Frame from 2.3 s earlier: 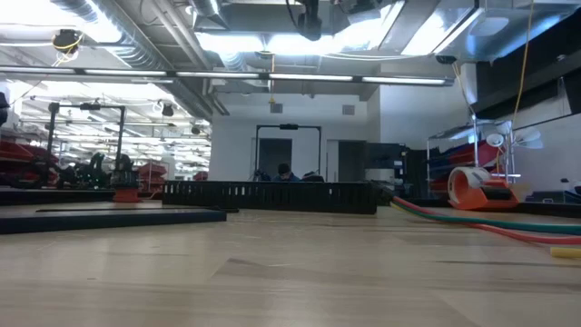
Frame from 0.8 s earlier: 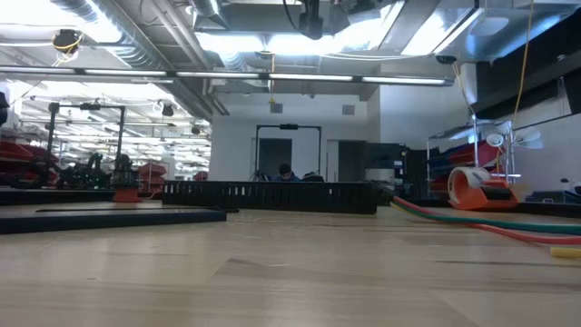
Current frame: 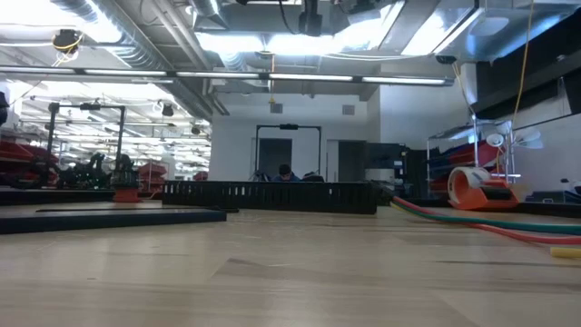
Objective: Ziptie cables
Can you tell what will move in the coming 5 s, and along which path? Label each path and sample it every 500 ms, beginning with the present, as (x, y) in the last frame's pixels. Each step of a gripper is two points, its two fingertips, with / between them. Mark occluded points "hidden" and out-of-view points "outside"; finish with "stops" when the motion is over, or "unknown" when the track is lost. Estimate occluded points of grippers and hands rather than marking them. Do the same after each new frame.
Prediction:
robot's left gripper: outside outside outside outside (259, 19)/(259, 19) outside outside outside stops
robot's right gripper: outside outside outside outside (281, 33)/(281, 33) (285, 40)/(285, 37) (278, 35)/(269, 23) (255, 11)/outside outside outside outside

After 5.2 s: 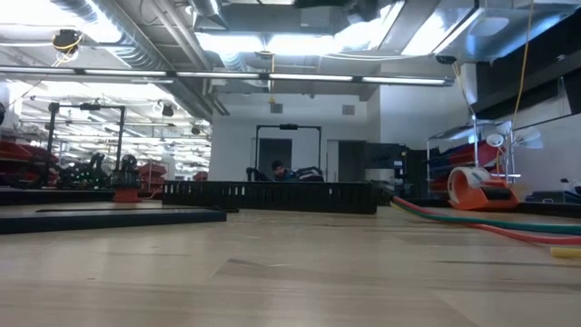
robot's left gripper: outside outside outside outside outside outside outside (267, 2)/(267, 2) outside outside outside
robot's right gripper: (292, 2)/outside outside (249, 4)/outside outside outside outside outside outside outside outside outside

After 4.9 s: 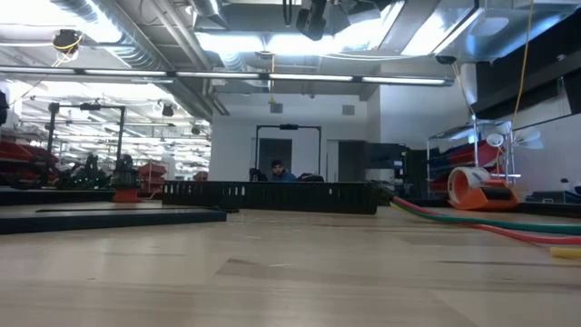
robot's left gripper: outside outside outside outside outside outside outside outside outside outside (291, 6)/(291, 6)

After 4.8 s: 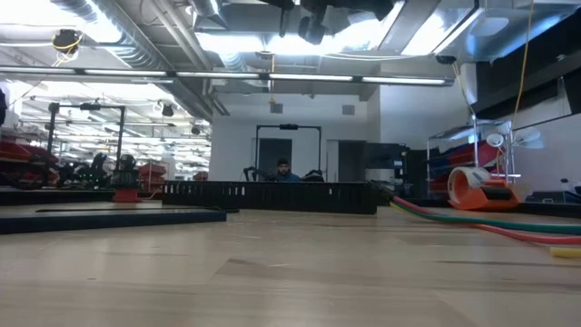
robot's left gripper: (292, 5)/(292, 5) (289, 7)/(289, 7) (290, 5)/(290, 5) (291, 6)/(291, 6) (290, 7)/(290, 7) (278, 24)/(278, 24) (250, 49)/(250, 49) (182, 110)/(182, 110) (174, 96)/(180, 84) (191, 50)/(193, 40) (202, 55)/(203, 45)
robot's right gripper: outside outside/(286, 2) (301, 4)/(297, 22) outside outside outside (352, 8)/(353, 14) (344, 75)/(345, 82) (315, 55)/(316, 62) (392, 77)/(393, 93) (405, 172)/(410, 182)

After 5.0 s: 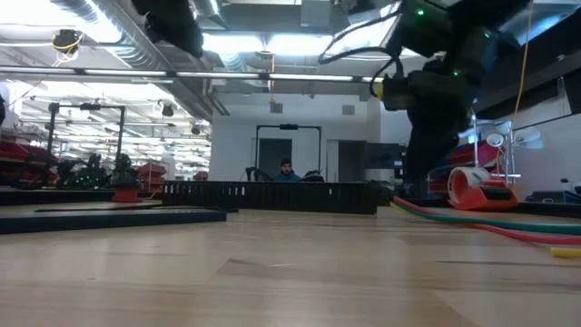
multicolored cable bundle: (481, 221) (477, 221) (470, 218) (463, 214) (461, 214) (460, 214) (445, 202) (421, 186) (401, 183) (392, 182) (390, 182)
black zip tie: (116, 208) (116, 208) (116, 208) (116, 208) (116, 208) (113, 208) (164, 150) (250, 74) (277, 78) (289, 91) (292, 106)
robot's left gripper: (202, 55)/(203, 45) (229, 56)/(233, 44) (204, 80)/(209, 70) (123, 163)/(127, 157) (99, 215)/(110, 211) (115, 225)/(117, 224) (176, 172)/(176, 172) (268, 67)/(268, 67) (274, 81)/(274, 81) (298, 89)/(298, 89) (308, 144)/(308, 144)
robot's right gripper: (405, 172)/(410, 182) (406, 222)/(409, 222) (388, 206)/(387, 206) (366, 190)/(366, 190) (362, 189)/(362, 189) (363, 189)/(363, 189) (359, 180)/(359, 181) (308, 126)/(308, 126) (293, 113)/(293, 113) (286, 109)/(286, 109) (293, 137)/(294, 138)

